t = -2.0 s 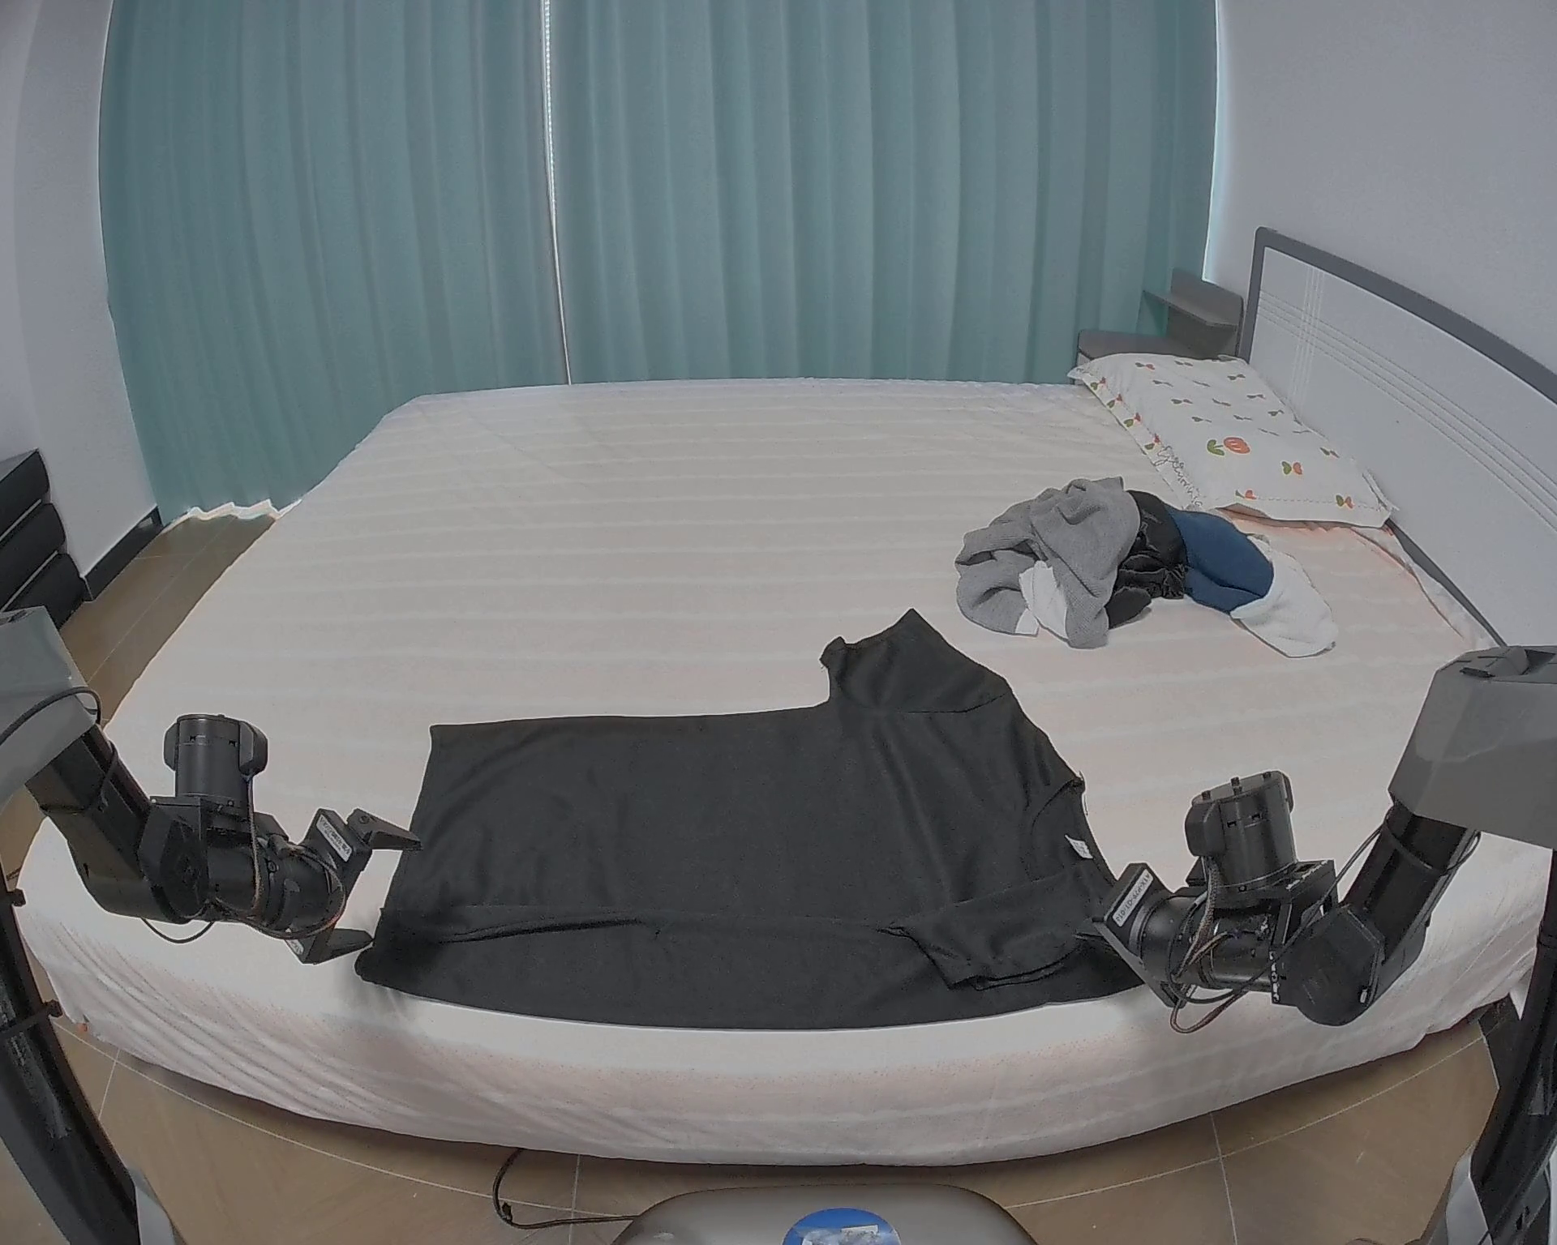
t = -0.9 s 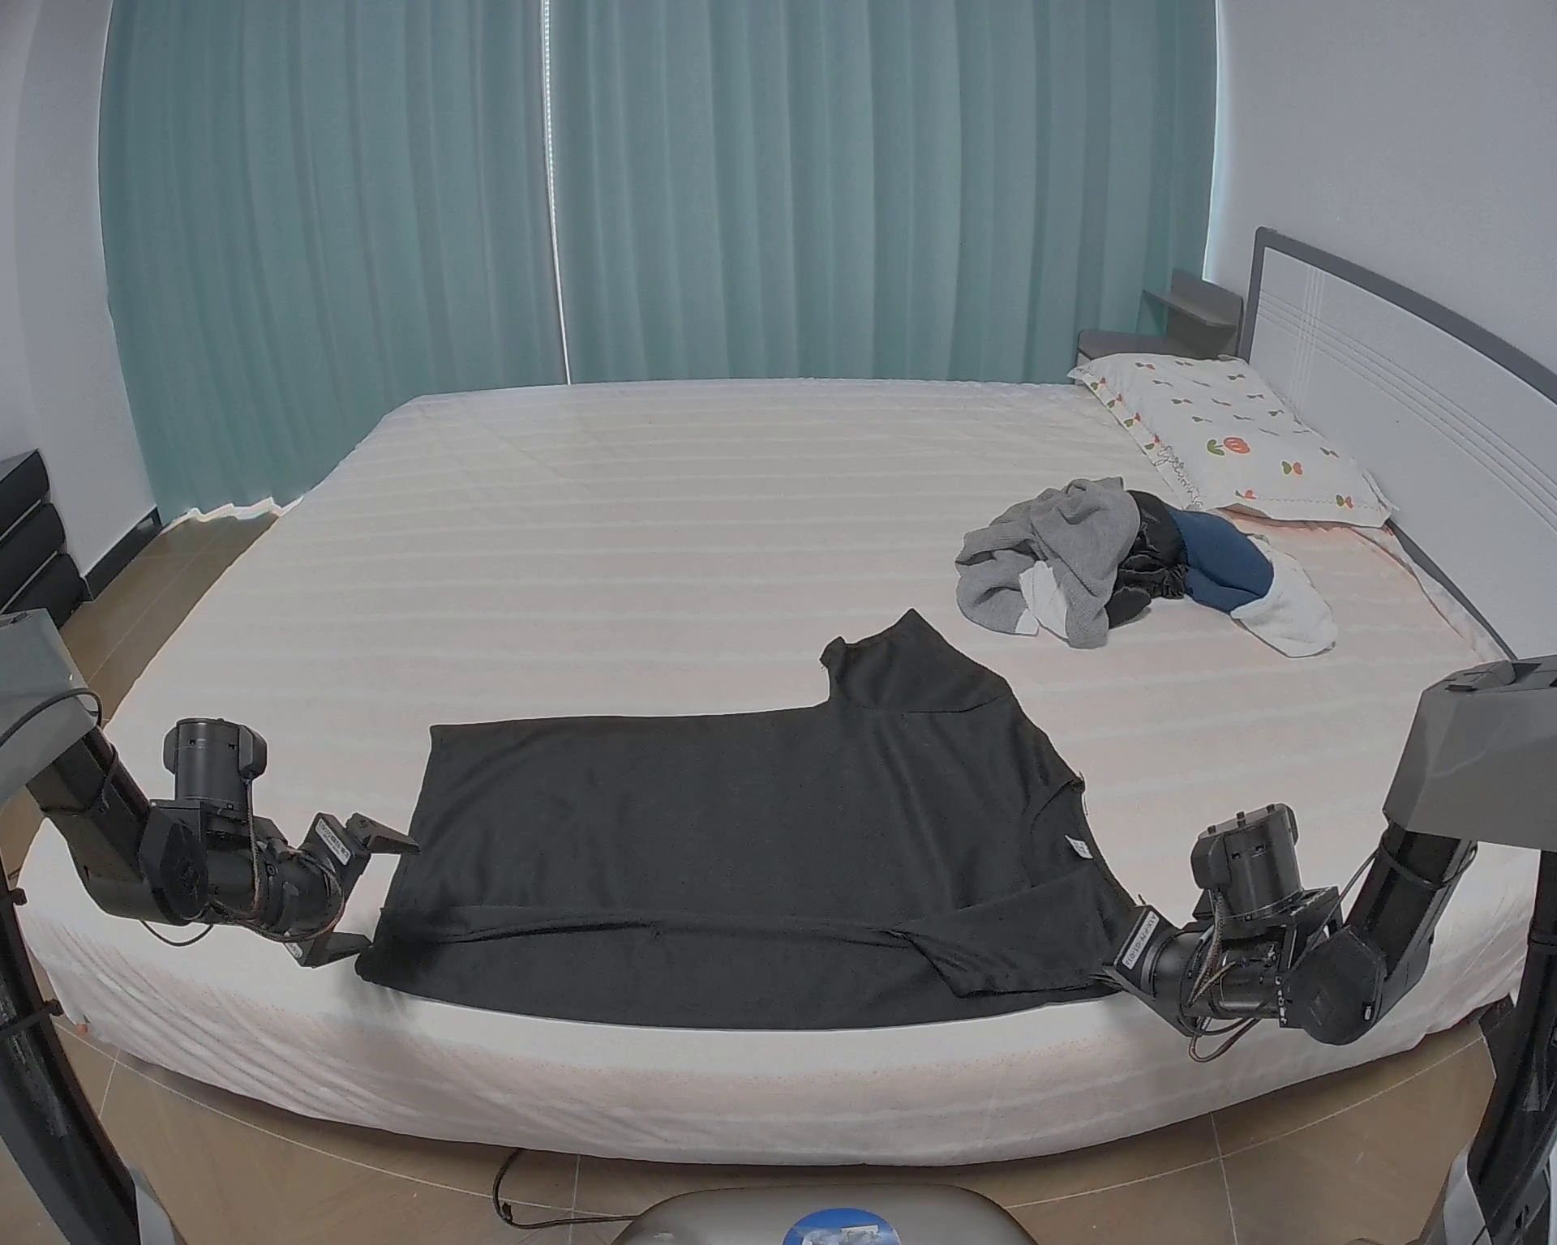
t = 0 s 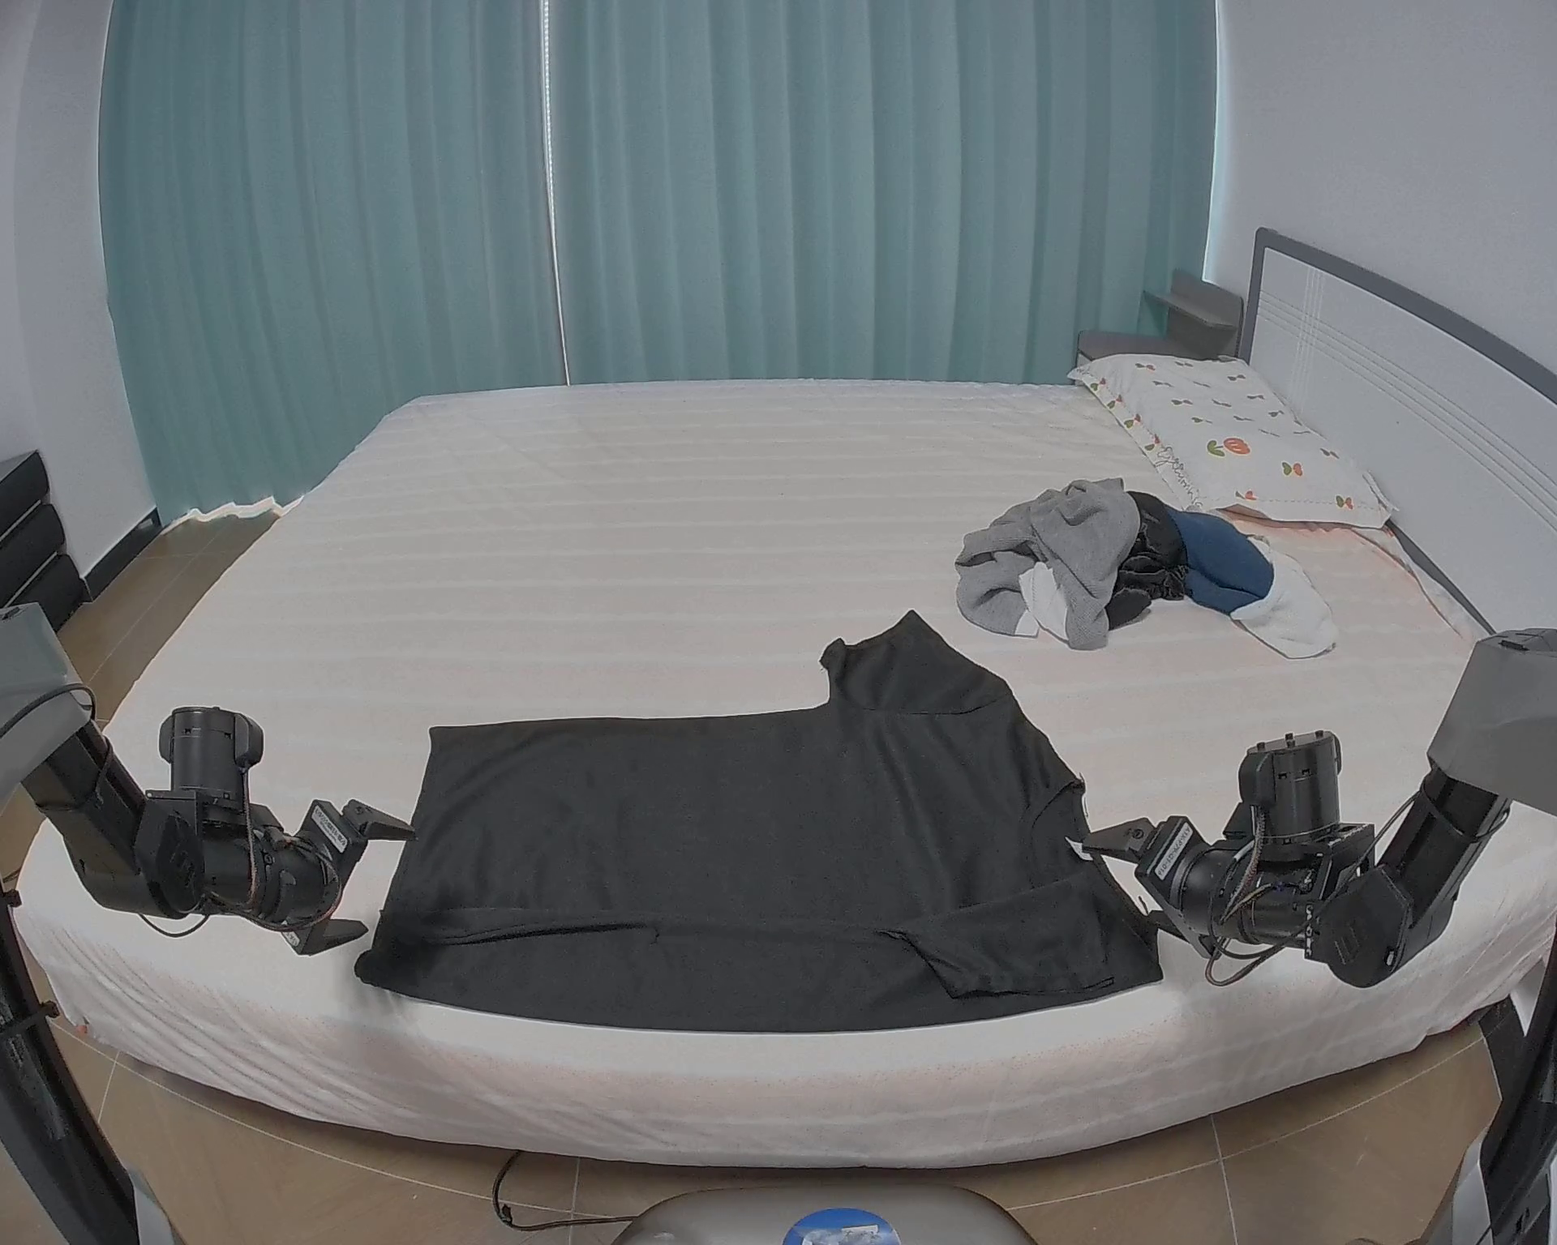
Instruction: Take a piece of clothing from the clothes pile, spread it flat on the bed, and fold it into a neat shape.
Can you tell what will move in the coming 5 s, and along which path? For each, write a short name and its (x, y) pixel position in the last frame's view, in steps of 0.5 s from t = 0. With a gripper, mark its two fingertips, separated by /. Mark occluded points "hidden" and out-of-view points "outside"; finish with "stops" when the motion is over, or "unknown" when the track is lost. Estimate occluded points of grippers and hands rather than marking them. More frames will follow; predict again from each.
black T-shirt: (776, 858) (776, 902) stops
robot's left gripper: (365, 925)/(411, 835) (361, 908)/(404, 813) (423, 972)/(485, 883) (417, 1004)/(491, 930) (397, 962)/(464, 886) (373, 908)/(426, 820) (373, 918)/(437, 846) (369, 940)/(430, 867) stops
robot's right gripper: (1091, 833)/(1152, 904) (1093, 838)/(1153, 910) (1096, 846)/(1157, 918) (1097, 852)/(1158, 923) (1096, 851)/(1157, 922) (1095, 850)/(1156, 920) (1099, 846)/(1160, 917) (1084, 850)/(1154, 908) (1052, 889)/(1123, 915) (1046, 901)/(1115, 919) (1094, 913)/(1098, 914)

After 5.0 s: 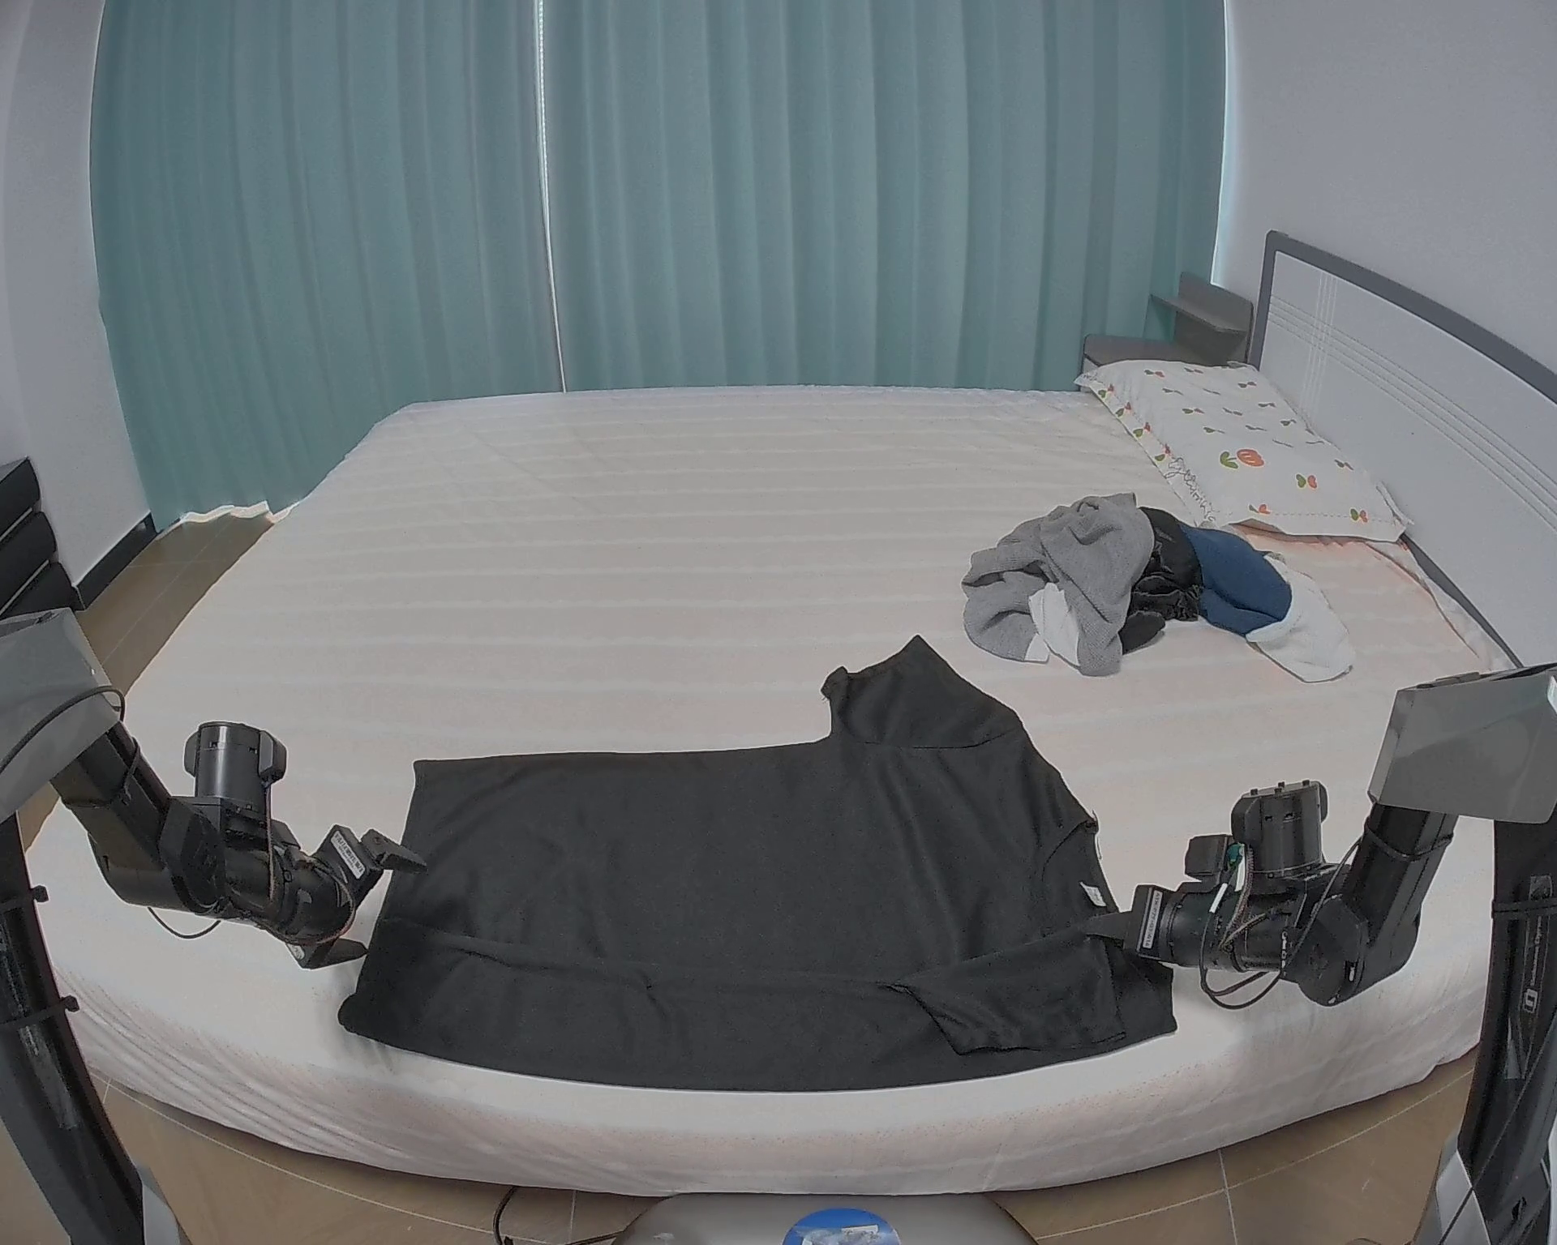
robot's left gripper: (365, 947)/(422, 869) (365, 946)/(422, 869) (365, 943)/(421, 863) (370, 899)/(426, 822) (379, 911)/(441, 850) (385, 922)/(443, 874) (405, 911)/(408, 908) (384, 901)/(387, 898) (367, 889)/(370, 886) (345, 883)/(348, 879) (318, 872)/(322, 868)
robot's right gripper: (1094, 913)/(1098, 914) (1098, 880)/(1101, 882) (1098, 874)/(1101, 876) (1094, 877)/(1098, 878) (1092, 879)/(1096, 880) (1092, 879)/(1095, 880) (1094, 874)/(1097, 875) (1109, 856)/(1113, 857) (1118, 863)/(1121, 865) (1126, 859)/(1130, 860) (1136, 866)/(1140, 867)

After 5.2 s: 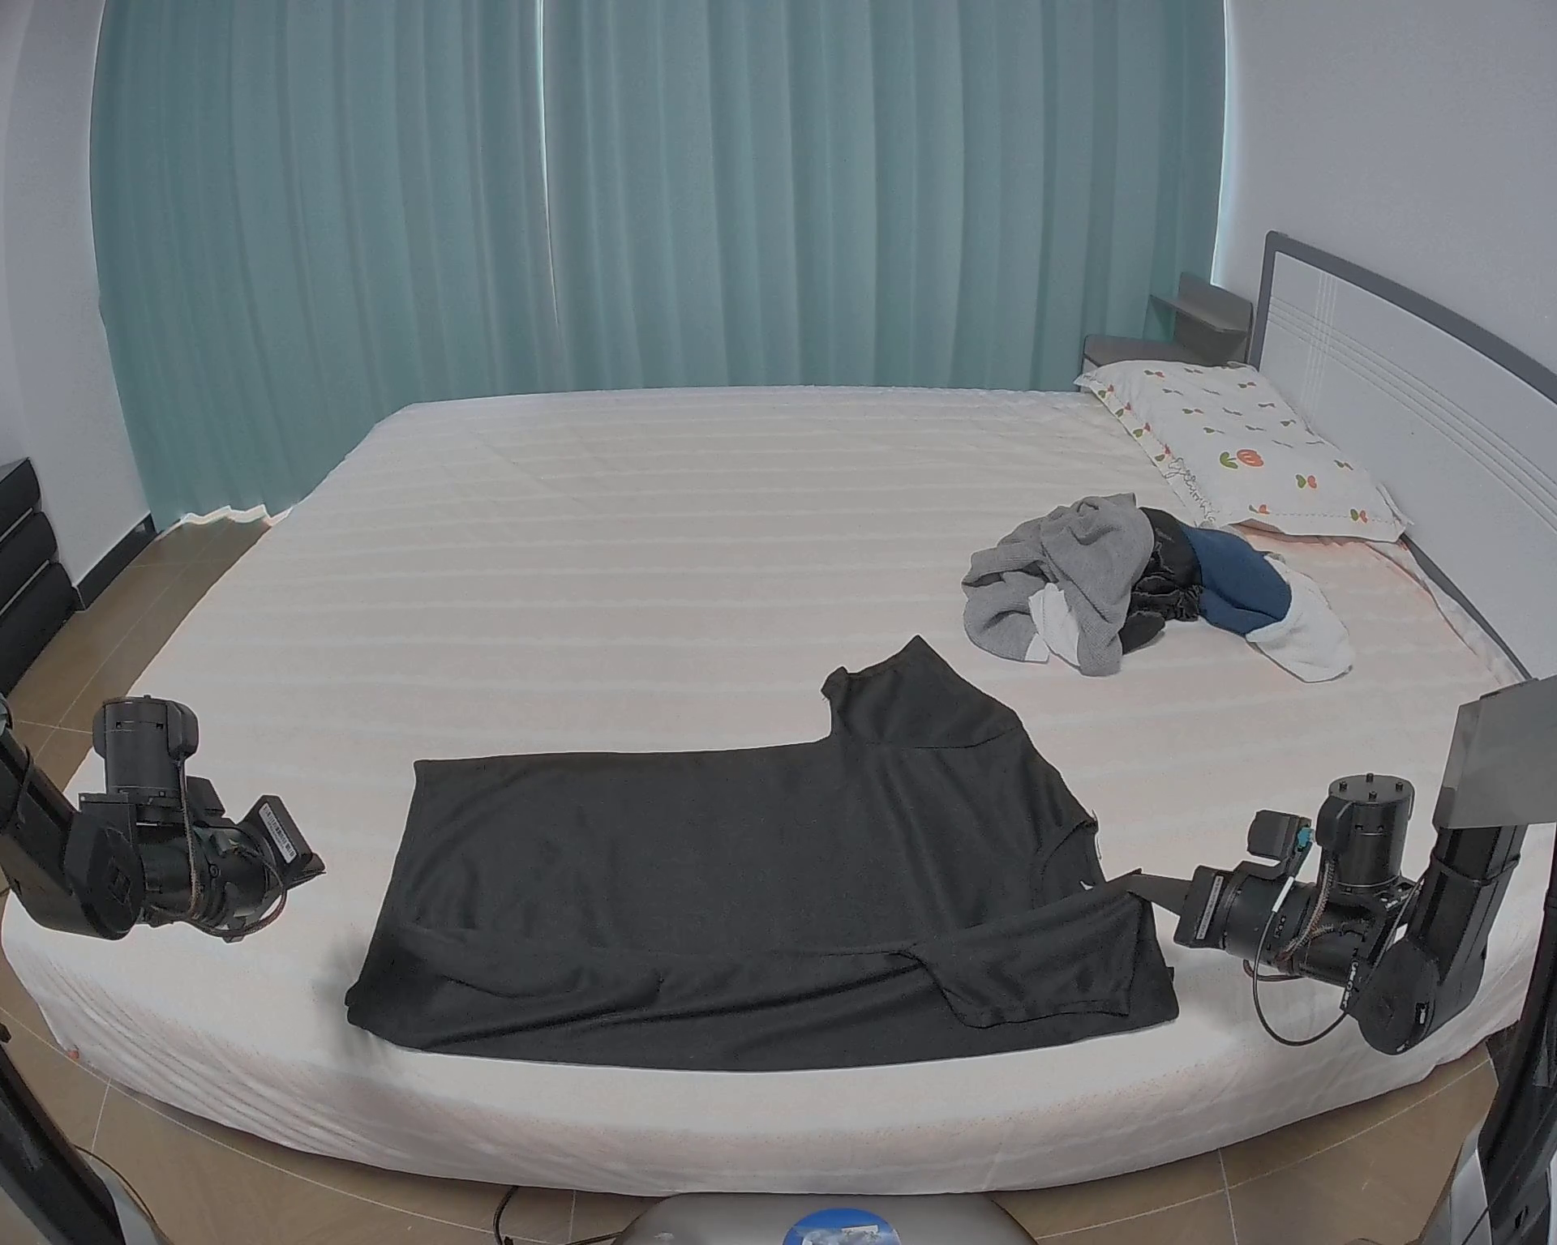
robot's left gripper: (318, 870)/(321, 866) (349, 896)/(358, 886) (371, 908)/(431, 848) (393, 915)/(460, 863) (411, 916)/(416, 914) (378, 892)/(383, 889) (366, 887)/(371, 884) (378, 904)/(383, 900) (388, 911)/(393, 908) (360, 933)/(425, 877) (334, 919)/(388, 847)
robot's right gripper: (1137, 870)/(1141, 870) (1124, 871)/(1128, 871) (1115, 887)/(1119, 887) (1115, 889)/(1118, 890) (1114, 889)/(1118, 889) (1111, 876)/(1115, 877) (1104, 865)/(1108, 865) (1101, 853)/(1105, 854) (1097, 860)/(1101, 861) (1064, 856)/(1130, 868) (1106, 815)/(1164, 846)

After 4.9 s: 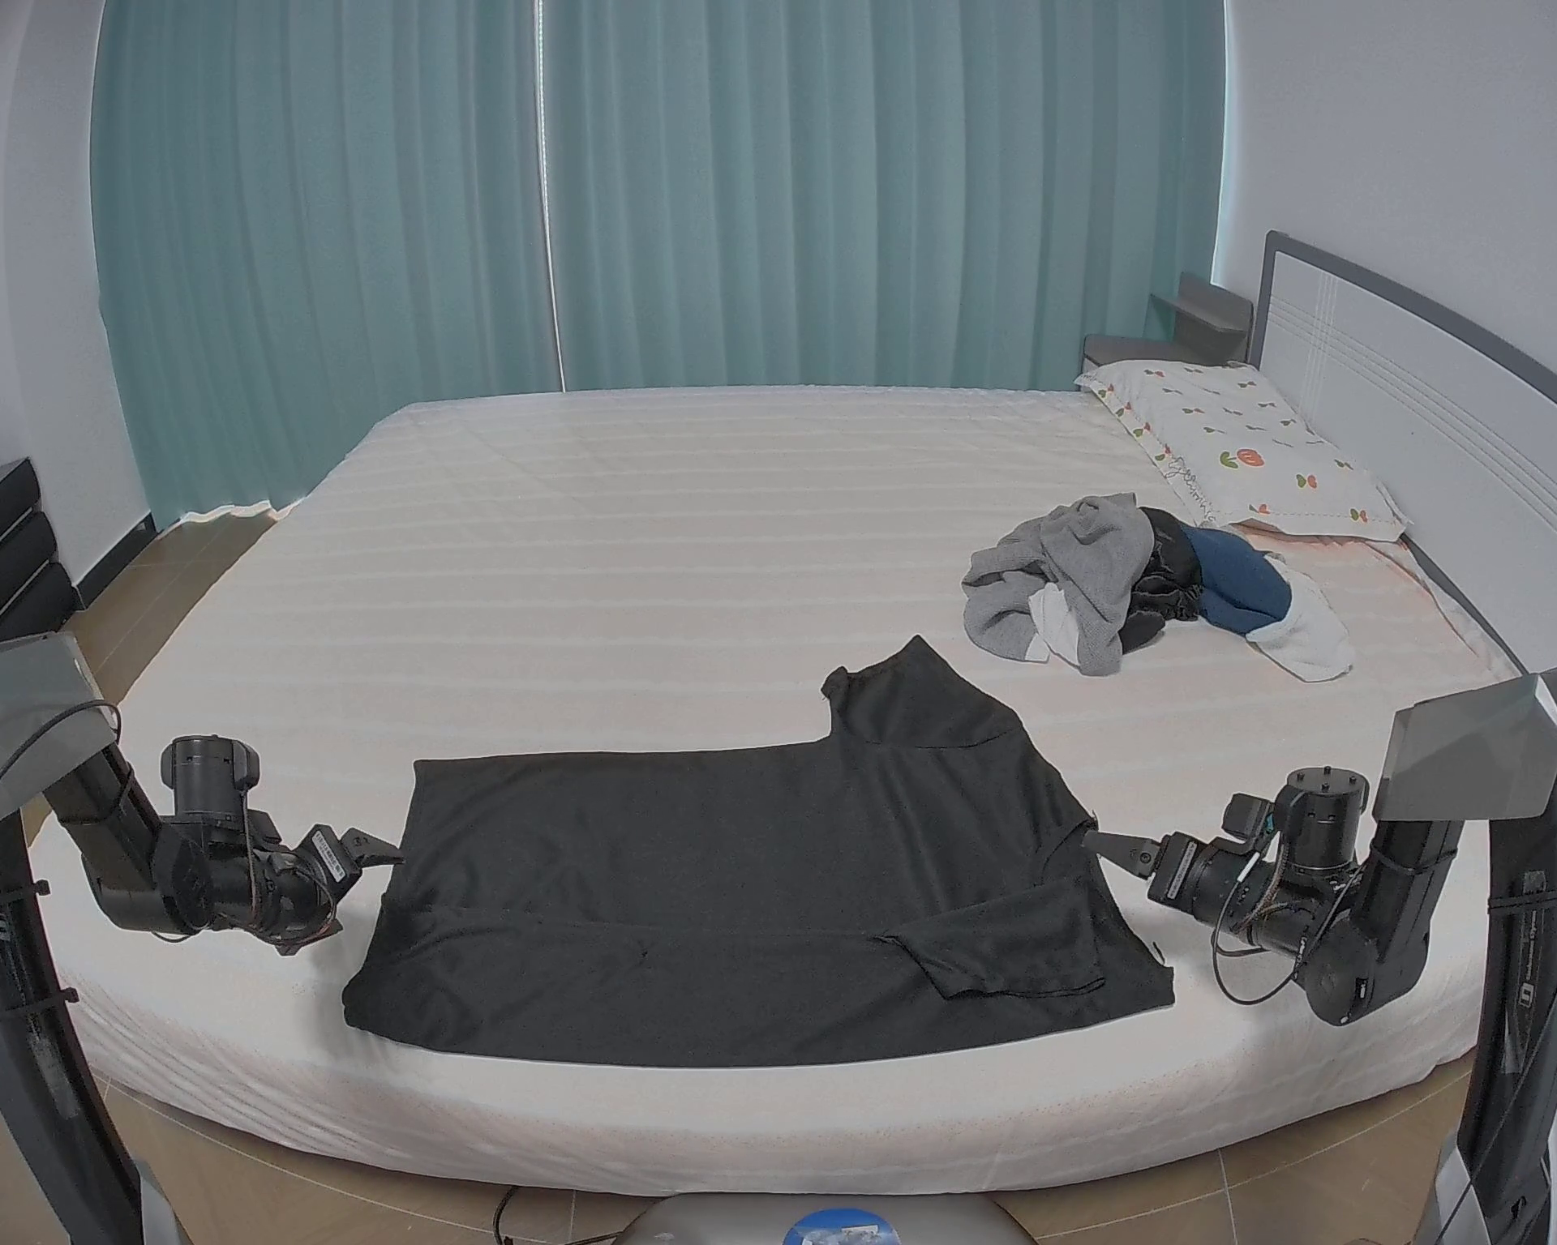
black T-shirt: (774, 890) (785, 891) (797, 916) (798, 938) stops
robot's left gripper: (337, 923)/(395, 856) (336, 914)/(386, 839) (343, 912)/(392, 832) (349, 899)/(394, 815) (358, 850)/(408, 773) (393, 813)/(453, 757) (420, 817)/(466, 776) (437, 800)/(440, 797) (429, 786)/(432, 782) stops
robot's right gripper: (1099, 823)/(1159, 851) (1108, 809)/(1166, 841) (1106, 808)/(1164, 840) (1104, 808)/(1163, 839) (1104, 808)/(1162, 839) (1095, 814)/(1155, 845) (1090, 815)/(1149, 844) (1063, 770)/(1127, 802) (1011, 698)/(1081, 734) (990, 699)/(1059, 733) (1020, 735)/(1034, 741)

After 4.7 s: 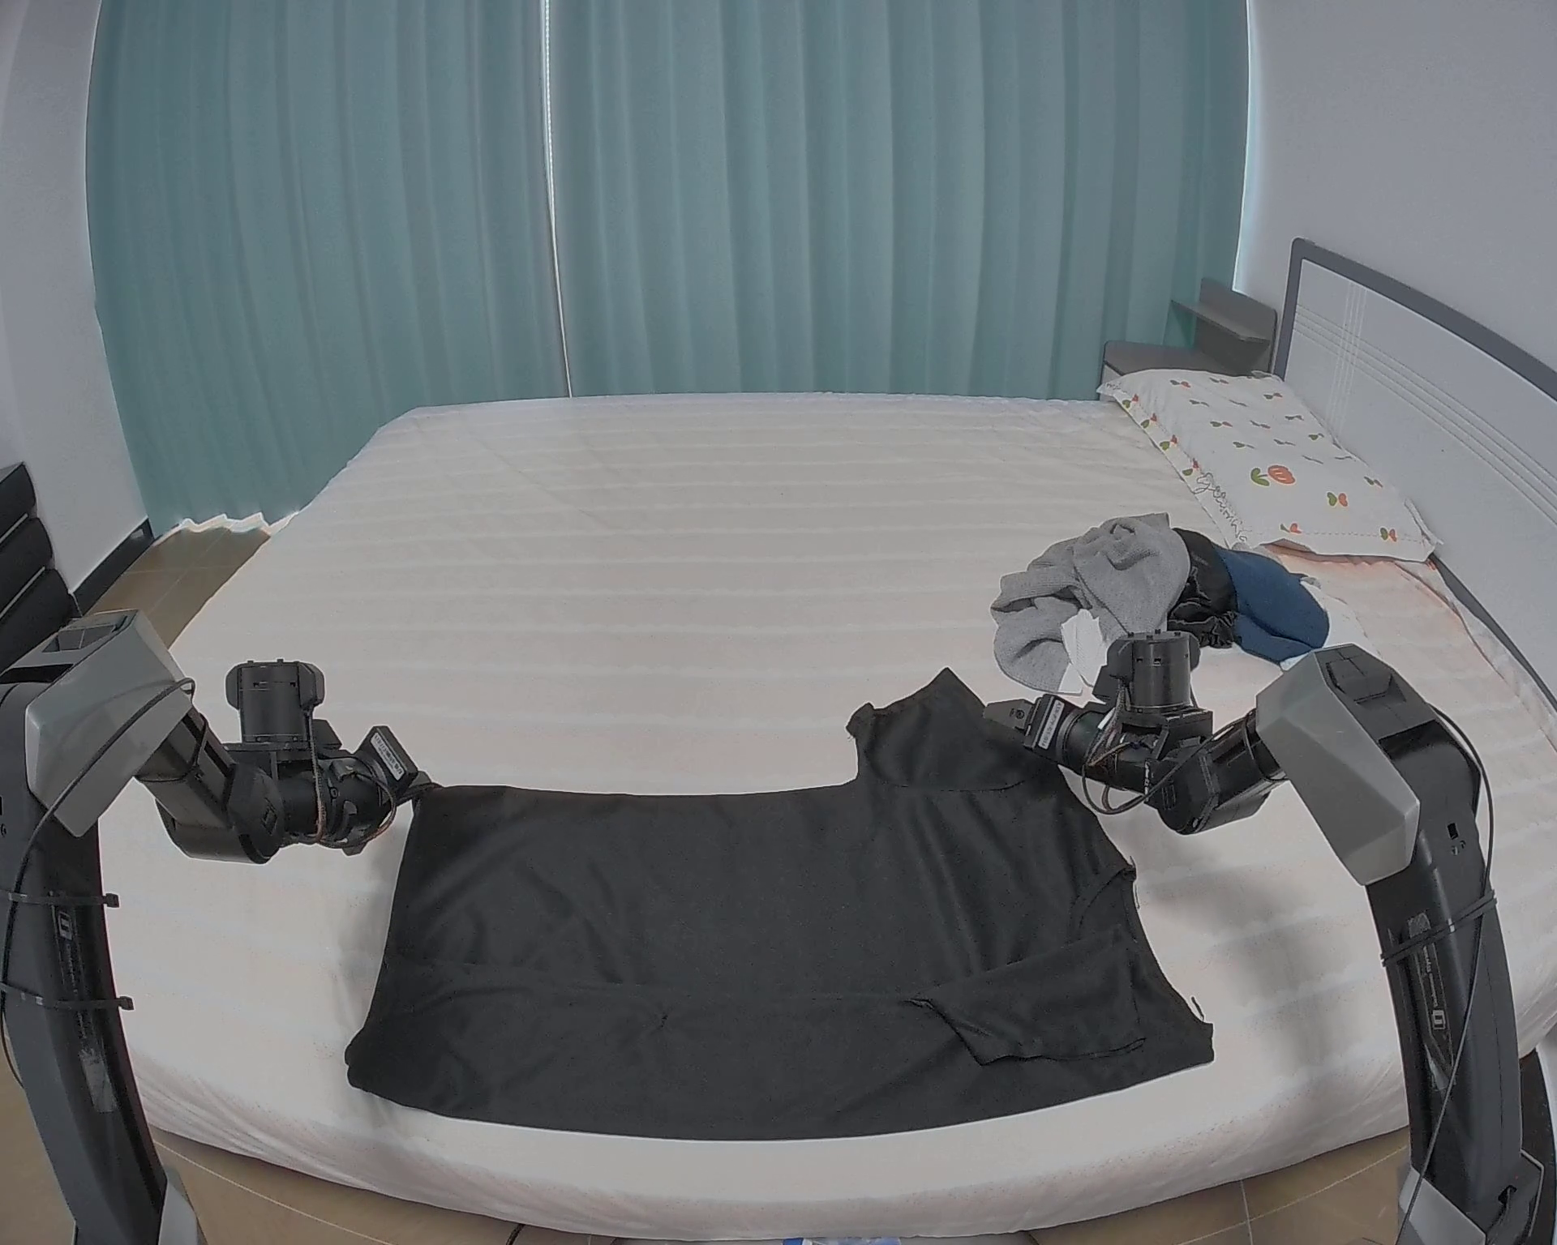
black T-shirt: (793, 946) (793, 946) (786, 936) (784, 946) (782, 955) (781, 967) (781, 983) (781, 995) stops
robot's left gripper: (425, 785)/(428, 782) (421, 783)/(424, 779) (403, 765)/(406, 761) (390, 759)/(394, 755) (393, 794)/(396, 791) (387, 840)/(391, 838) (384, 897)/(389, 896) (382, 940)/(387, 939) (376, 960)/(394, 956) (341, 959)/(424, 937) (349, 898)/(419, 844)
robot's right gripper: (992, 704)/(1060, 737) (1029, 731)/(1033, 733) (1057, 699)/(1061, 701) (1069, 703)/(1073, 705) (1084, 751)/(1088, 753) (1102, 820)/(1106, 821) (1122, 864)/(1126, 865) (1138, 911)/(1142, 912) (1131, 932)/(1136, 933) (1093, 860)/(1164, 889) (1097, 818)/(1157, 871)

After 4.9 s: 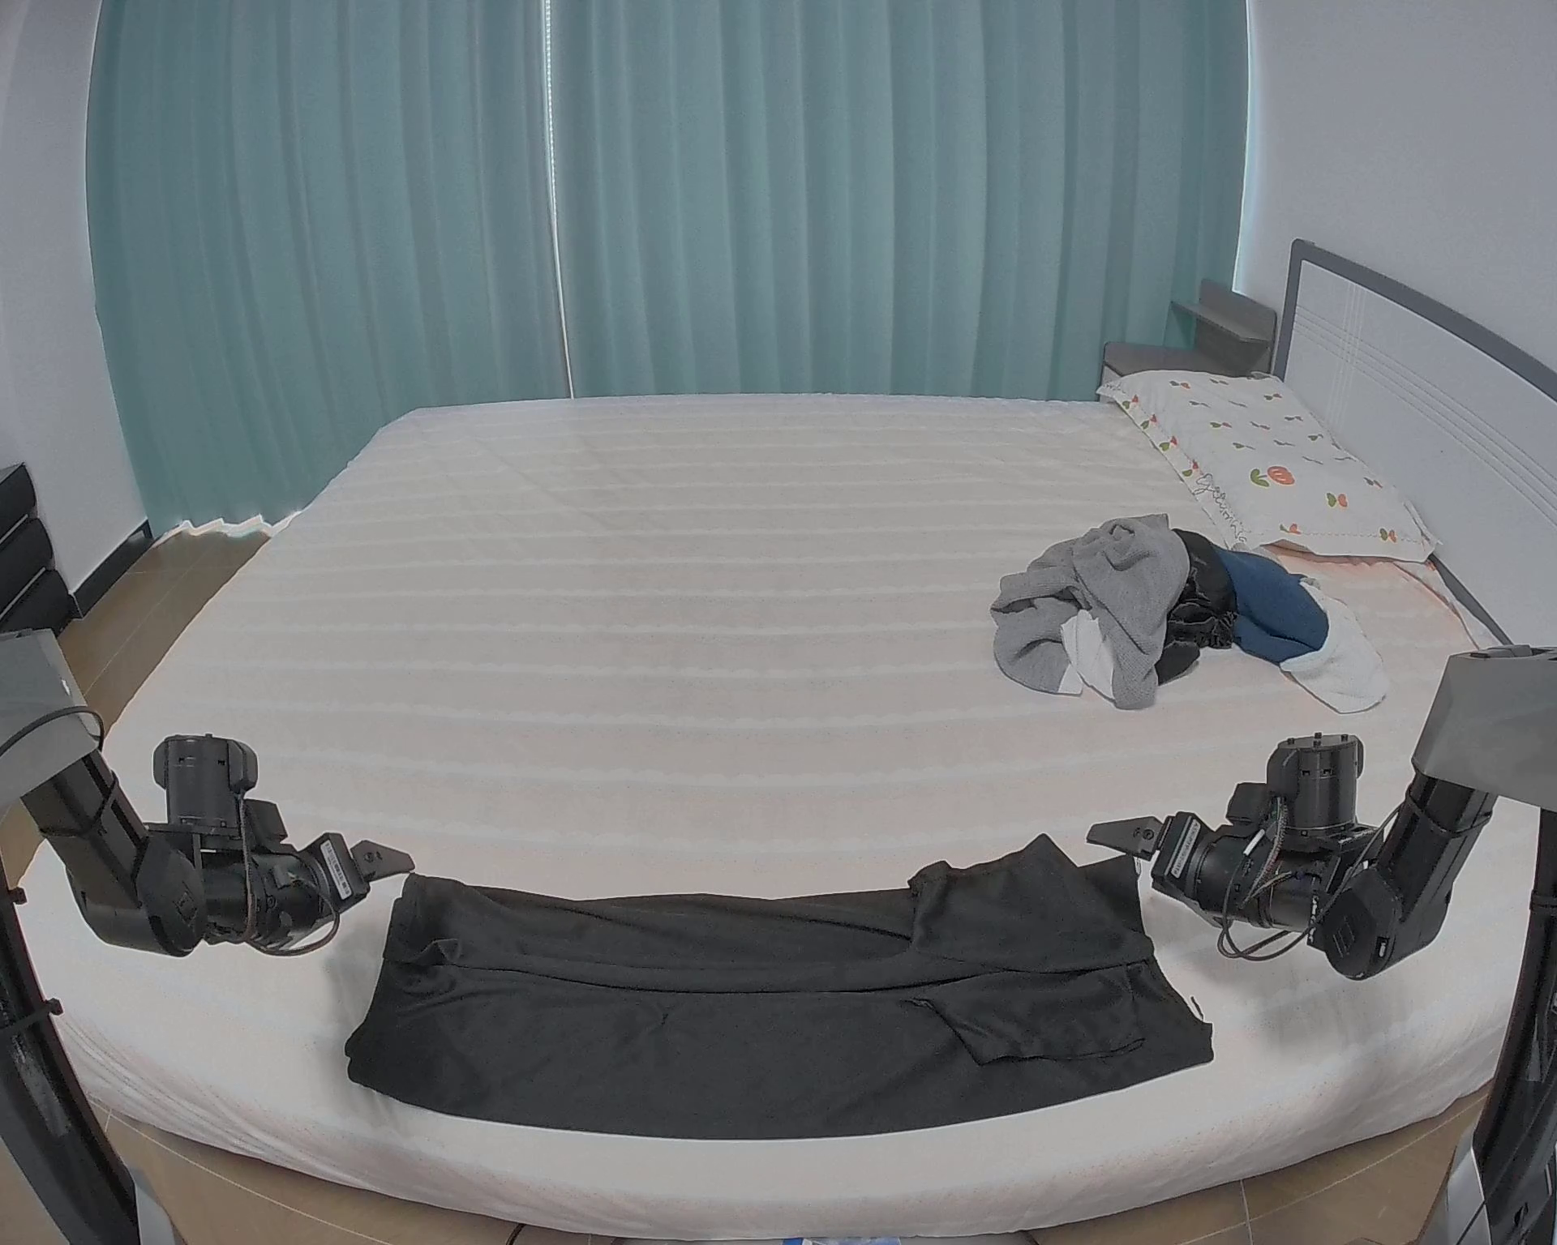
black T-shirt: (781, 999) (781, 999) (780, 998) (778, 997) (778, 997) (778, 997) (778, 997) (778, 974) (777, 960) stops
robot's left gripper: (339, 906)/(411, 857) (394, 893)/(454, 842) (403, 885)/(406, 881) (400, 888)/(403, 884) (397, 889)/(400, 885) (391, 890)/(399, 882) (350, 894)/(404, 819) (356, 955)/(409, 877) (369, 978)/(418, 898) stops
robot's right gripper: (1097, 820)/(1159, 870) (1091, 817)/(1149, 873) (1089, 810)/(1144, 870) (1099, 828)/(1121, 852) (1124, 831)/(1128, 836) (1119, 824)/(1133, 840) (1122, 757)/(1174, 821) (1104, 855)/(1154, 937) (1033, 923)/(1089, 1008) (1004, 927)/(1062, 1010) (1001, 942)/(1061, 1021)

